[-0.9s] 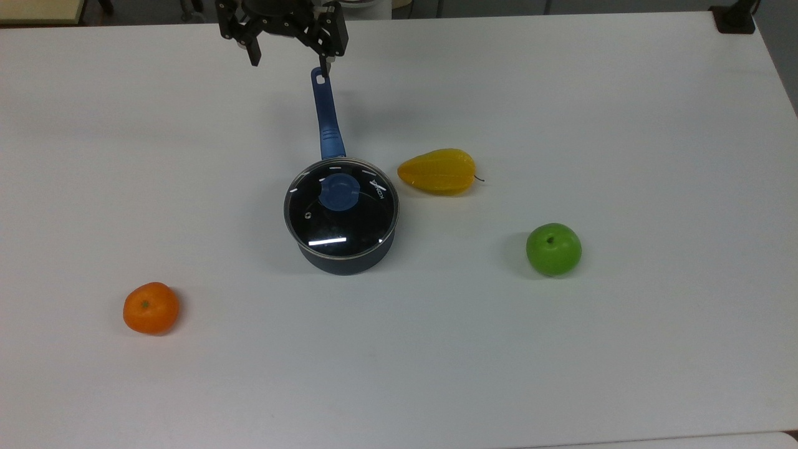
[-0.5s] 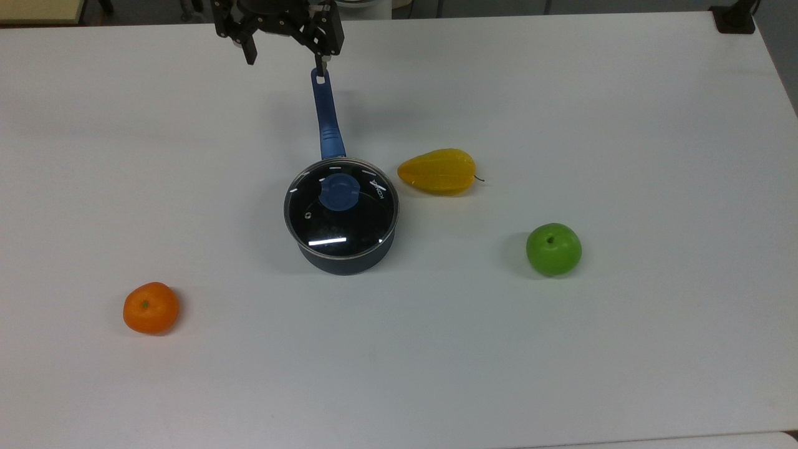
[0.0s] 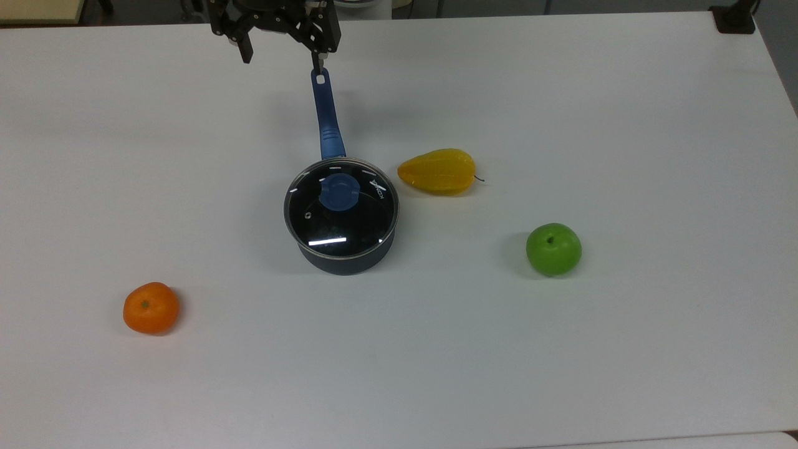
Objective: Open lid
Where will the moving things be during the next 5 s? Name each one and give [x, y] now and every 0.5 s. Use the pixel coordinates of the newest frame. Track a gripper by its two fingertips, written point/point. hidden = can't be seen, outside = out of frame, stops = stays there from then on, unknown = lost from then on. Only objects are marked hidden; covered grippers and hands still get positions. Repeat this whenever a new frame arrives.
glass lid with blue knob: [340, 208] [340, 208] [340, 208] [340, 208] [340, 208] [340, 208] [340, 208] [340, 210] [333, 211] [293, 189] [207, 158]
gripper: [251, 59]/[316, 69] [251, 62]/[316, 71] [241, 67]/[306, 76] [250, 129]/[312, 137] [287, 175]/[348, 180] [302, 181]/[360, 185] [314, 185]/[369, 187] [320, 188]/[361, 190] [320, 193]/[358, 195] [286, 166]/[327, 169] [175, 134]/[214, 141]

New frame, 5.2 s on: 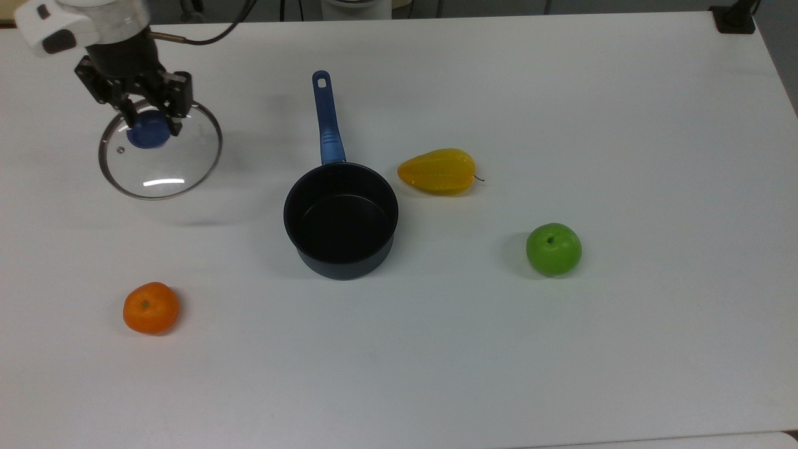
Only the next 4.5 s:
glass lid with blue knob: [161, 148] [154, 168] [164, 186] [173, 197] [179, 200] stops
gripper: [138, 124]/[176, 131] [131, 138]/[167, 146] [143, 170]/[177, 176] [153, 176]/[187, 182] [159, 179]/[193, 185] [152, 176]/[204, 184] [129, 159]/[185, 172] [197, 88]/[260, 99] [234, 59]/[298, 69] [240, 58]/[305, 68]

